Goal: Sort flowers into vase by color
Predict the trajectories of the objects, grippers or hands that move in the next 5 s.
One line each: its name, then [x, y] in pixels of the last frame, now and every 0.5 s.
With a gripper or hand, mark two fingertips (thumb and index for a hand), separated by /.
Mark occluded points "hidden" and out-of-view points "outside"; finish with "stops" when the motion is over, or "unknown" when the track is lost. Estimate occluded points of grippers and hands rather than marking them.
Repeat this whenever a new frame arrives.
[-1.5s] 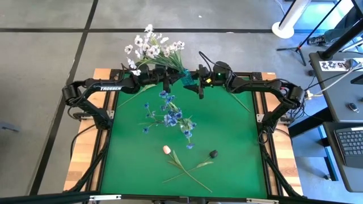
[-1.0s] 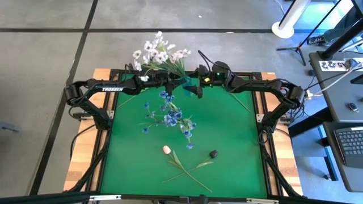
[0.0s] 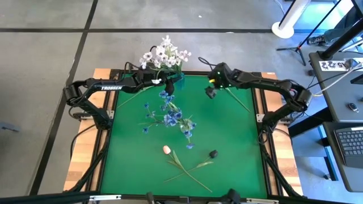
teal glass vase: [179, 82] [180, 85] [181, 88] [182, 90] [182, 90] [182, 91] [181, 91] stops
white flower bunch: [166, 60] [166, 63] [167, 66] [167, 67] stops
bright pink tulip: [230, 92] [230, 92] [230, 92] [227, 89] [211, 68] [213, 56] [205, 58] [193, 62] [188, 64] [188, 65] [186, 67]
robot's left gripper: [179, 73]/[181, 77] [181, 80]/[182, 84] [182, 81]/[183, 86] [182, 83]/[183, 87] [182, 83]/[183, 87] [182, 82]/[183, 87] [183, 86]/[184, 91] stops
robot's right gripper: [205, 89]/[211, 82] [223, 90]/[230, 85] [228, 95]/[234, 91] [229, 96]/[230, 95] [211, 78]/[211, 78] [207, 62]/[207, 62] [195, 67]/[195, 67] [186, 70]/[186, 70] [188, 69]/[188, 69] [184, 71]/[184, 71] [184, 70]/[184, 70]

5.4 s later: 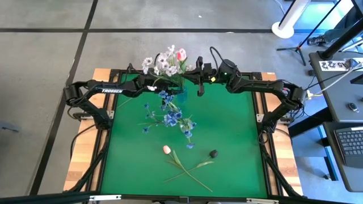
teal glass vase: [181, 94] [180, 92] [178, 91] stops
bright pink tulip: [181, 71] [178, 81] [179, 79] [175, 74] [176, 72] [176, 70] stops
robot's left gripper: [183, 87]/[183, 91] [181, 84]/[182, 88] [180, 83]/[180, 87] [179, 81]/[180, 85] [178, 81]/[179, 85] [178, 80]/[178, 84] stops
robot's right gripper: [182, 74]/[182, 74] [179, 87]/[179, 87] [181, 85]/[181, 85] [180, 88]/[181, 80] [196, 90]/[196, 78] [207, 132]/[205, 120] [204, 165]/[203, 154] [191, 175]/[191, 164] [186, 175]/[187, 164] [186, 171]/[187, 162] [189, 166]/[189, 165]

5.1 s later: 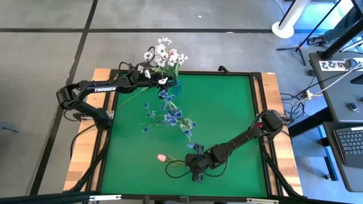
pale pink tulip: [187, 164] [187, 164] [189, 163] [189, 163] [190, 163] [189, 157] [198, 119] [193, 88] [194, 71] [187, 64] [180, 66]
small blue flower sprig: [153, 120] [153, 120] [153, 120] [153, 120] [153, 120] [153, 120] [156, 133] [160, 145] stops
robot's right gripper: [190, 166]/[190, 165] [190, 166]/[190, 165] [195, 167]/[195, 162] [185, 166]/[186, 160] [185, 165]/[185, 164] [187, 156]/[187, 156] [202, 123]/[202, 122] [192, 87]/[192, 87] [195, 65]/[195, 64] [187, 62]/[187, 62] [181, 66]/[181, 66]

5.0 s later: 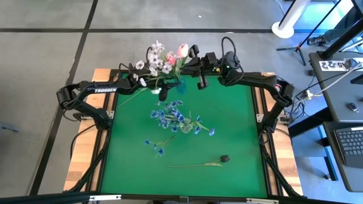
teal glass vase: [180, 86] [179, 86] [178, 87] [177, 89] [177, 89] [177, 89] [176, 90] [177, 91] [177, 93] stops
bright pink tulip: [175, 71] [176, 73] [176, 73] [175, 73] [175, 73] [175, 73] [175, 74] [175, 75] [175, 77] stops
pale pink tulip: [180, 66] [182, 66] [178, 68] [181, 65] [181, 65] [182, 66] [181, 67] [183, 68] [184, 69] [184, 72] [189, 73]
robot's left gripper: [179, 79]/[180, 84] [178, 79]/[179, 84] [179, 80]/[180, 85] [177, 81]/[178, 86] [177, 81]/[178, 86] [177, 82]/[178, 86] [177, 82]/[177, 87] [177, 82]/[177, 87] [178, 85]/[178, 90] [177, 89]/[176, 94] [175, 87]/[174, 92]
robot's right gripper: [181, 66]/[181, 66] [183, 65]/[183, 65] [177, 69]/[177, 69] [180, 64]/[180, 64] [182, 64]/[182, 64] [182, 63]/[182, 63] [181, 64]/[181, 64] [185, 64]/[185, 63] [184, 68]/[184, 68] [186, 74]/[186, 74] [192, 74]/[192, 74]

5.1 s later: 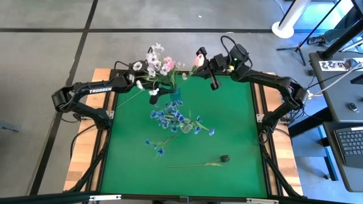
teal glass vase: [175, 94] [176, 93] [176, 92] [173, 88] [175, 83] [180, 85] [182, 85] [179, 84] [176, 82] stops
white flower bunch: [158, 70] [157, 69] [158, 66] [161, 65] [164, 66] [171, 66] [173, 69] [175, 74] [169, 66] [167, 66] [165, 66]
bright pink tulip: [172, 76] [171, 76] [172, 74] [171, 71] [174, 69] [179, 70] [181, 71] [181, 74] [176, 69] stops
pale pink tulip: [191, 73] [178, 80] [180, 77] [180, 74] [183, 70] [187, 72] [189, 72] [189, 72] [183, 68] stops
hand on the left: outside outside outside outside [146, 202]/[145, 197] [153, 198]/[153, 193] [155, 197]/[153, 190] [153, 199]/[151, 191] [148, 198]/[145, 191] [146, 199]/[143, 191] [142, 200]/[138, 192]
robot's left gripper: [175, 87]/[175, 92] [176, 86]/[175, 91] [176, 83]/[175, 88] [174, 80]/[175, 85] [175, 76]/[176, 80] [181, 78]/[182, 82] [182, 77]/[184, 82] [181, 76]/[184, 83] [176, 74]/[180, 80] [176, 74]/[179, 80] [171, 72]/[176, 80]
robot's right gripper: [191, 74]/[191, 74] [180, 82]/[180, 82] [177, 83]/[177, 81] [183, 82]/[182, 72] [198, 78]/[198, 67] [204, 75]/[205, 66] stops

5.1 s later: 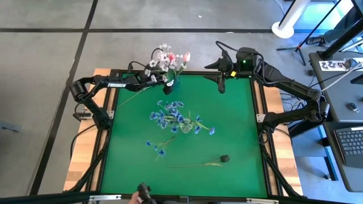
hand on the left: [141, 200]/[137, 193] [137, 202]/[134, 194] [133, 202]/[131, 193] [123, 202]/[122, 196] outside outside outside outside outside outside outside
robot's left gripper: [170, 72]/[176, 81] [168, 73]/[174, 83] [167, 73]/[173, 83] [160, 74]/[167, 84] [149, 74]/[156, 84] [137, 81]/[146, 88] [132, 88]/[142, 96] [128, 85]/[135, 94] [131, 92]/[137, 98] [134, 93]/[138, 96] [135, 94]/[135, 94]
robot's right gripper: [204, 76]/[205, 68] [204, 77]/[205, 68] [204, 77]/[205, 69] [204, 77]/[205, 69] [204, 76]/[205, 68] [204, 77]/[205, 68] [204, 79]/[204, 71] [204, 81]/[204, 73] [204, 81]/[204, 73] [204, 82]/[204, 73] [204, 85]/[204, 76]

